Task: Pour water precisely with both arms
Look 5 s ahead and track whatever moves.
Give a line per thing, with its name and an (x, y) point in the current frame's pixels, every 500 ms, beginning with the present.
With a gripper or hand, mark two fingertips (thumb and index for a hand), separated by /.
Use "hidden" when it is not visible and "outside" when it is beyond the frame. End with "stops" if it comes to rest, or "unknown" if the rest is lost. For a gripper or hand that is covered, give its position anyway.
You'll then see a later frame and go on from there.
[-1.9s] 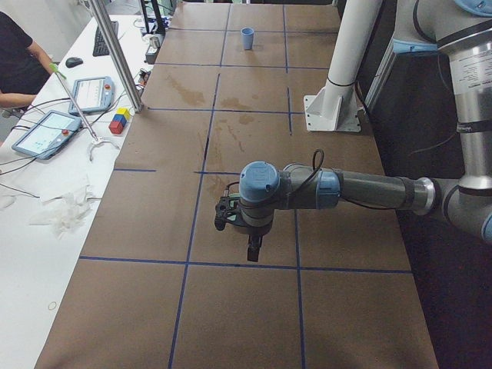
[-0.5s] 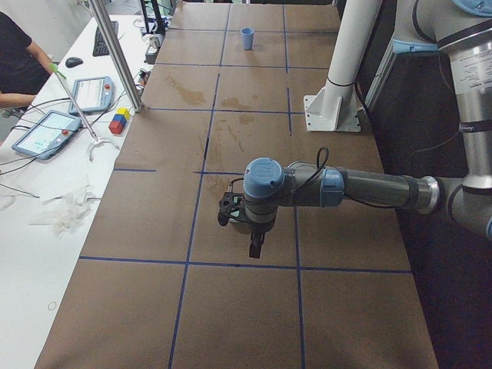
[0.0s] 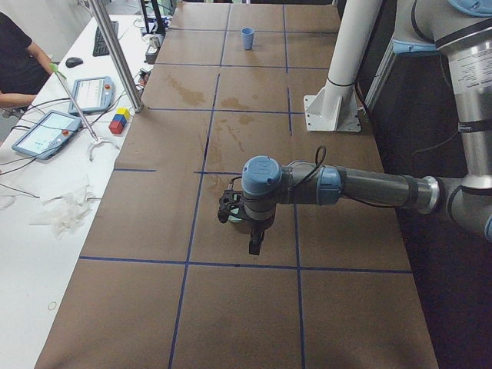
light green bowl: (234, 212) (234, 212) (234, 212) (234, 212) (234, 212) (234, 212) (234, 212) (232, 202) (230, 188) (234, 161) (238, 134)
robot's left gripper: (256, 250)/(262, 223) (257, 246)/(262, 219) (250, 236)/(253, 211) (240, 240)/(243, 215) (239, 234)/(239, 212) (242, 231)/(241, 211) (242, 229)/(242, 217) (239, 221)/(239, 219) (233, 197)/(233, 197) (236, 160)/(236, 160) (246, 131)/(245, 131)

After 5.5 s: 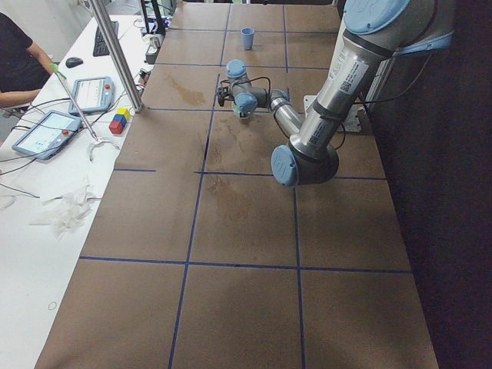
robot's left gripper: (245, 117)/(245, 116) (243, 114)/(243, 114) (243, 115)/(243, 114) (242, 116)/(242, 107) (234, 114)/(234, 99) (234, 118)/(233, 102) (234, 122)/(232, 105) stops
robot's right gripper: (265, 4)/(260, 0) (265, 4)/outside (265, 4)/outside (265, 4)/outside (262, 6)/(258, 2) (261, 15)/(257, 10) (261, 30)/(257, 23) (260, 34)/(257, 27) (258, 36)/(256, 28) (258, 38)/(255, 30) (256, 40)/(254, 31)

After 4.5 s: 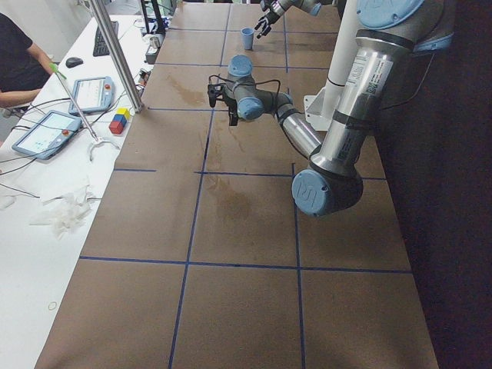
robot's right gripper: (258, 38)/(256, 29) (256, 40)/(254, 31) (254, 40)/(252, 32) (251, 41)/(250, 33) (249, 41)/(248, 33) (249, 43)/(248, 34) (249, 43)/(248, 35) (249, 44)/(248, 35) (248, 43)/(247, 35) stops

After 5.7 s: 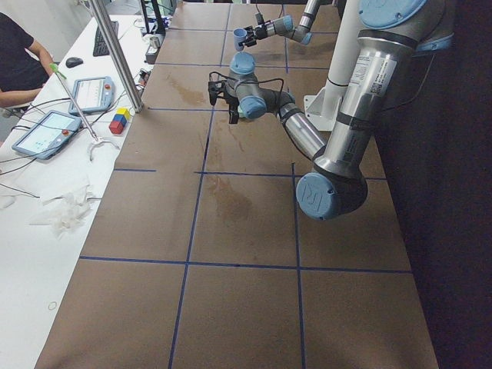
hand on the right: outside outside outside (10, 93)/(14, 101) (14, 92)/(18, 100) (19, 92)/(23, 99) (25, 91)/(29, 97) (31, 91)/(35, 95) outside outside outside
robot's right gripper: (239, 45)/(237, 37) (236, 54)/(233, 45) (240, 72)/(236, 62) (243, 82)/(239, 71) (244, 88)/(239, 75) stops

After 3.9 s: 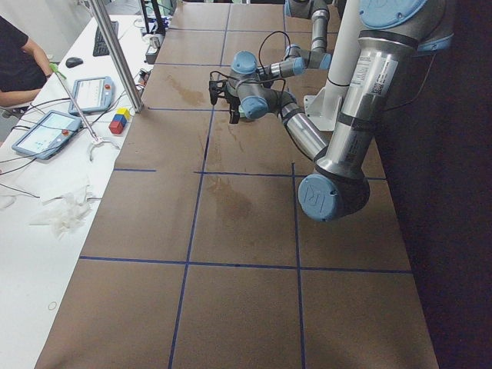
blue cup: hidden hidden hidden hidden hidden hidden hidden (242, 45) (245, 38) (247, 33) (247, 34)
robot's right gripper: (243, 89)/(237, 76) (243, 88)/(237, 76) (242, 88)/(237, 76) (242, 91)/(238, 76) (242, 91)/(238, 77) (242, 84)/(238, 73) (241, 69)/(239, 60) (242, 55)/(240, 48) (245, 42)/(244, 36) (247, 36)/(246, 30) (247, 38)/(246, 32)

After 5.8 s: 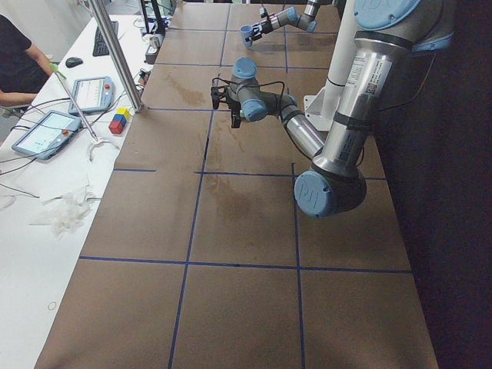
robot's left gripper: (233, 127)/(231, 110) (234, 128)/(231, 110) (234, 128)/(231, 110) (234, 127)/(231, 110) (234, 127)/(231, 110) (234, 128)/(232, 110) (237, 130)/(234, 113) (243, 125)/(240, 109) (247, 115)/(243, 101) (246, 115)/(243, 103) (247, 118)/(244, 108)
robot's right gripper: (246, 40)/(246, 34) (246, 40)/(246, 34) (247, 41)/(246, 33) (248, 41)/(247, 34) (252, 39)/(250, 32) (257, 35)/(254, 29) (262, 31)/(260, 25) (261, 23)/(258, 18) (255, 15)/(252, 11) (252, 10)/(248, 5) (249, 4)/outside

